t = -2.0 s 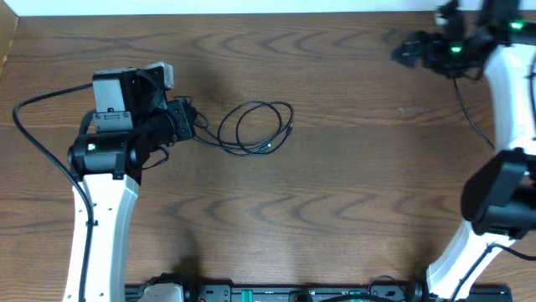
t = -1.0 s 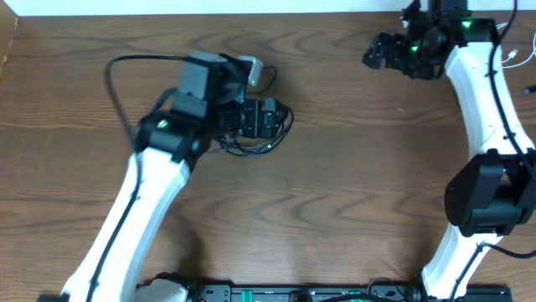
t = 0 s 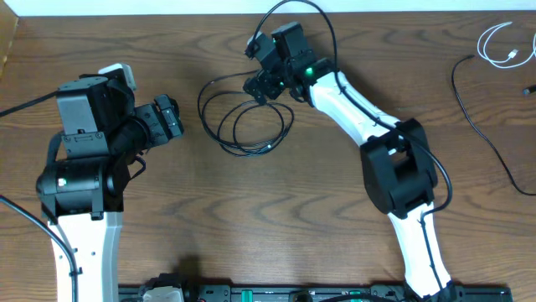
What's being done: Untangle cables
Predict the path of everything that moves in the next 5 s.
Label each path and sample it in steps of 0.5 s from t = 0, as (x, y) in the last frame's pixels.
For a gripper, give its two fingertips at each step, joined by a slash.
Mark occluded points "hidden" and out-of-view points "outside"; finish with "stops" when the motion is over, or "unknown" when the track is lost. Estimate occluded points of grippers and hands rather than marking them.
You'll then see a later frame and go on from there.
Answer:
coiled black cable: (247, 121) (247, 121) (248, 121) (258, 119) (278, 113) (298, 108) (381, 99) stops
robot's left gripper: (134, 117)/(176, 105) (134, 119)/(176, 106) (135, 120)/(177, 108) (137, 125)/(178, 113) (148, 127)/(186, 113) stops
robot's right gripper: (245, 88)/(268, 63) (236, 110)/(253, 85) (246, 117)/(261, 94) (277, 128)/(291, 110) (295, 130)/(295, 130) (316, 113)/(316, 113) (469, 45)/(469, 45) (479, 62)/(489, 65) (368, 91)/(386, 88) (336, 108)/(352, 104) (336, 111)/(348, 109)

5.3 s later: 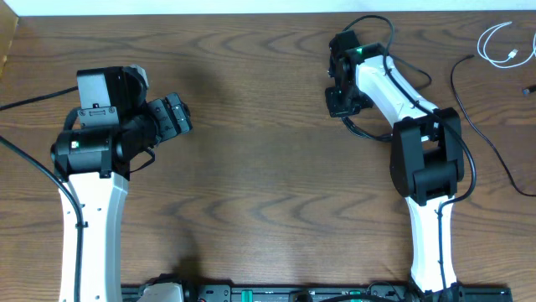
coiled black cable: (381, 101) (406, 87) hidden hidden (513, 144) stops
robot's right gripper: (342, 114)/(342, 114) (379, 82)/(379, 82) outside outside outside (523, 58)/outside (458, 73)/(511, 80) (465, 96)/(524, 102) (429, 89)/(487, 75) (395, 151)/(448, 131) (374, 176)/(420, 157)

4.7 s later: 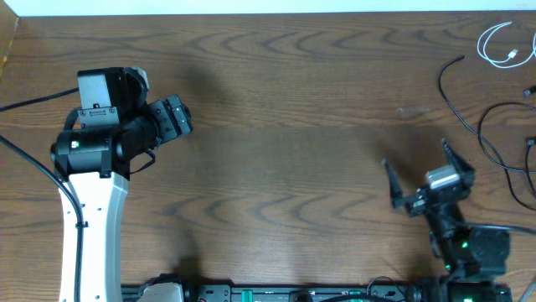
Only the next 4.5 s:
robot's left gripper: (150, 127)/(188, 112) (150, 127)/(188, 112) (150, 127)/(188, 112) (150, 127)/(188, 112) (147, 122)/(186, 108) (150, 136)/(191, 134) (165, 165)/(206, 169) (159, 169)/(201, 172) stops
robot's right gripper: (385, 165)/(435, 145) (372, 181)/(416, 161) stops

